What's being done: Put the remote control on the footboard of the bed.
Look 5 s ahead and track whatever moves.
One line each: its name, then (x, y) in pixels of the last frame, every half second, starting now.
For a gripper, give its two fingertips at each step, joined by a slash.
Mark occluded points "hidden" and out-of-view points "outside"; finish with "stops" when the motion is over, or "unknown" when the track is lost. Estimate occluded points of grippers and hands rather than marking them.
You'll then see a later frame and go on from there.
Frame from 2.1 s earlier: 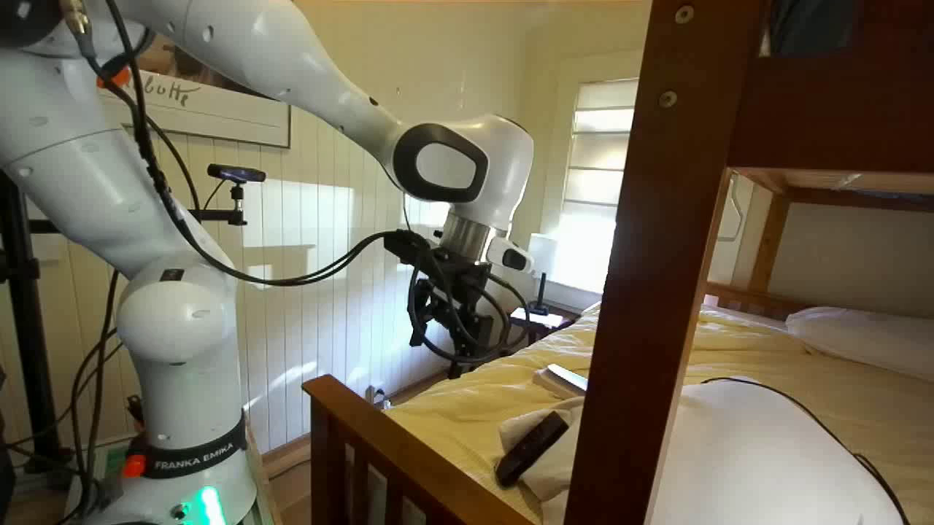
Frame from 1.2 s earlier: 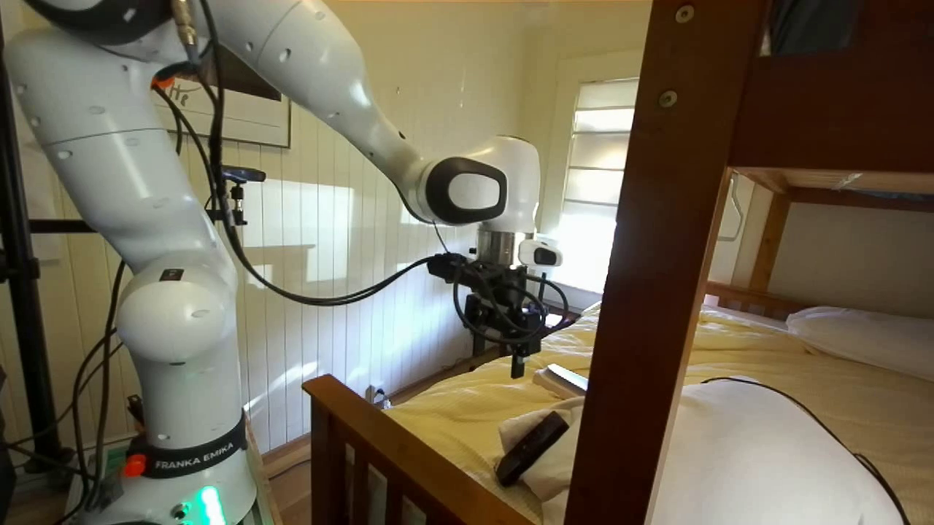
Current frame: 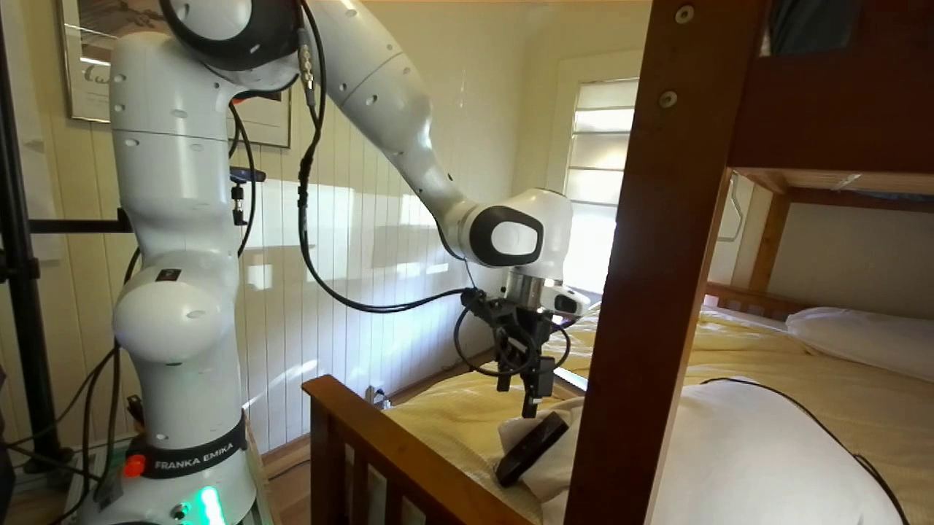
gripper: (528, 417)/(504, 393) (534, 444)/(510, 421) (547, 448)/(519, 430) (572, 434)/(544, 415) (553, 430)/(525, 413) (553, 428)/(528, 412) (553, 431)/(530, 416) (556, 442)/(533, 427) (562, 445)/(538, 431) (562, 437)/(536, 425) (566, 442)/(545, 430)

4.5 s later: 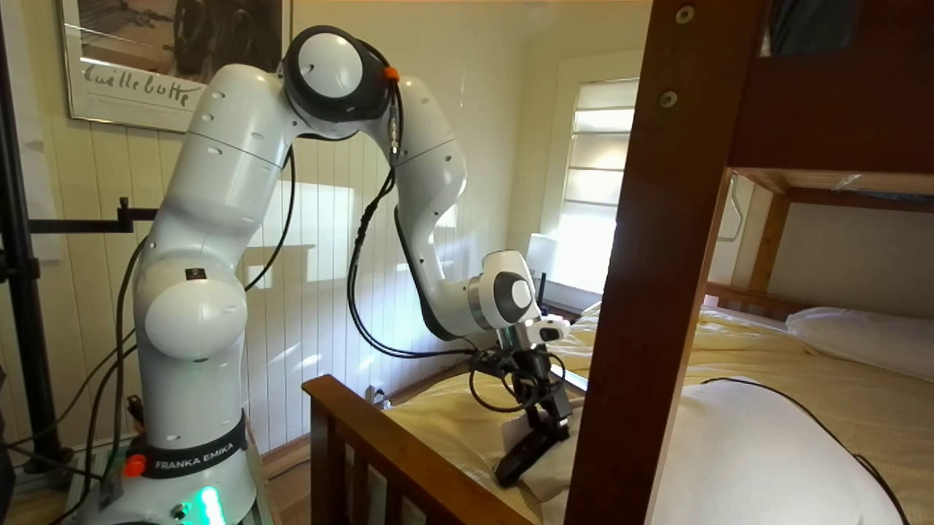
black remote control: (531, 448) (532, 439) (532, 431) (522, 422) (498, 411) (505, 424) (498, 446) stops
gripper: (562, 437)/(537, 425) (566, 441)/(546, 430) (564, 433)/(550, 425) (556, 396)/(539, 390) (510, 401)/(490, 392) (538, 367)/(516, 359) (526, 355)/(502, 349) (526, 413)/(485, 403) (531, 424)/(490, 417) (504, 413)/(464, 412) (501, 415)/(462, 418)

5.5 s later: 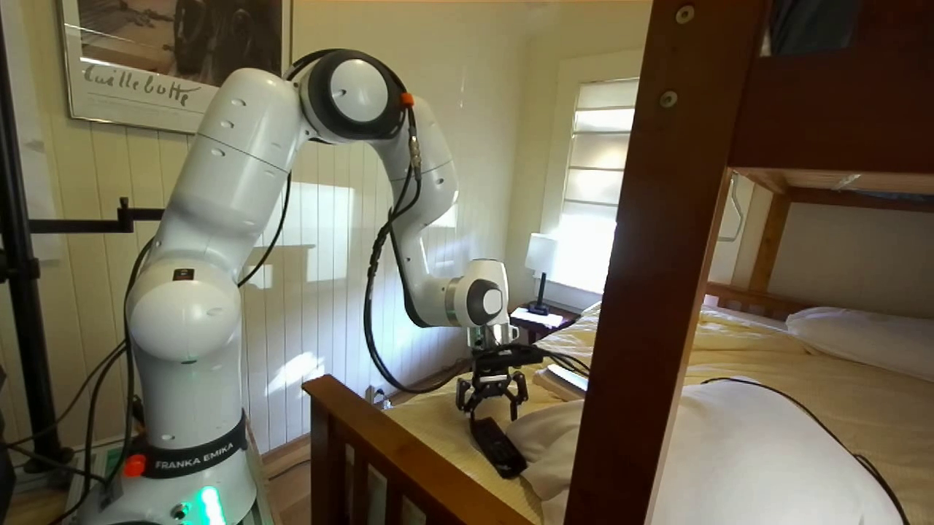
black remote control: (498, 446) (499, 446) (488, 432) (475, 414) (461, 397) (435, 388) (437, 380) (454, 372) (467, 372) (466, 394) (474, 404)
gripper: (512, 421)/(474, 428) (511, 430)/(474, 437) (507, 440)/(483, 445) (503, 410)/(480, 415) (467, 390)/(443, 392) (433, 392)/(405, 394) (464, 350)/(437, 357) (462, 354)/(435, 361) (469, 368)/(441, 374) (467, 389)/(435, 393) (463, 395)/(435, 401)

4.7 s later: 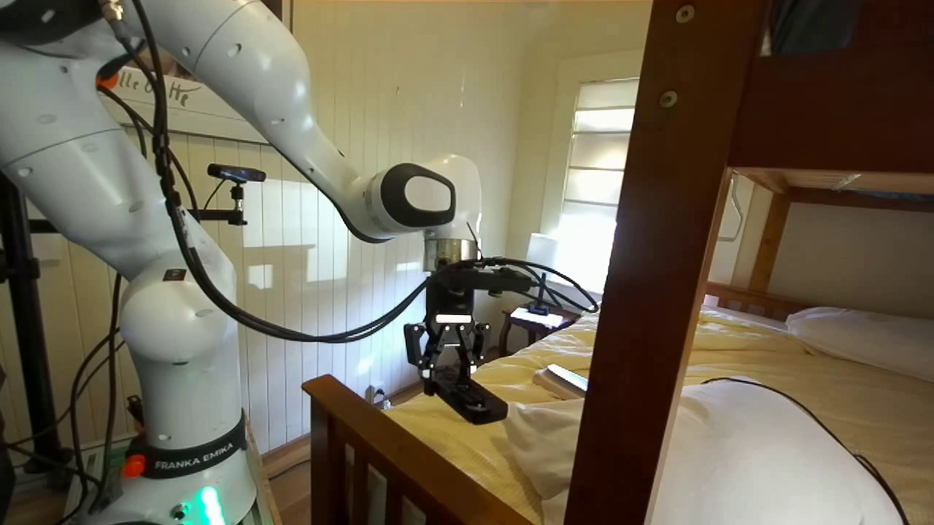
black remote control: (466, 395) (478, 410) (490, 451) (492, 471) (487, 464) (484, 471) (506, 495) (511, 509) (512, 507) (509, 495) (496, 477)
gripper: (465, 390)/(434, 394) (464, 398)/(439, 406) (476, 430)/(449, 442) (483, 458)/(452, 470) (478, 450)/(450, 460) (464, 458)/(443, 468) (490, 485)/(469, 501) (488, 501)/(468, 522) (491, 497)/(471, 518) (490, 480)/(470, 499) (480, 465)/(461, 481)

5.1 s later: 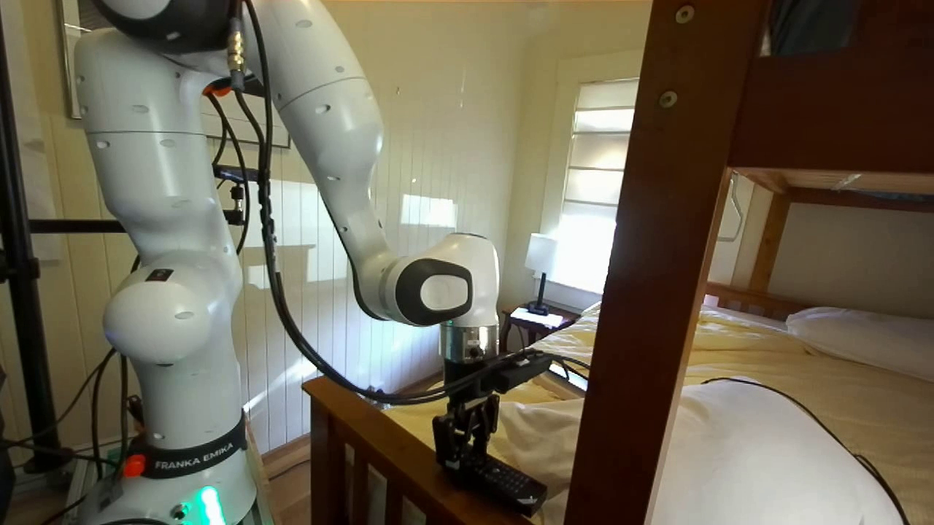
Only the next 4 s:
black remote control: (496, 478) (499, 482) (505, 487) (501, 493) (497, 499) stops
gripper: (480, 465)/(460, 481) (485, 466)/(462, 482) (497, 470)/(468, 485) (498, 473)/(467, 487) (498, 485)/(465, 498) (497, 479)/(464, 492) (493, 479)/(461, 491) (498, 473)/(454, 490) (508, 453)/(461, 473)

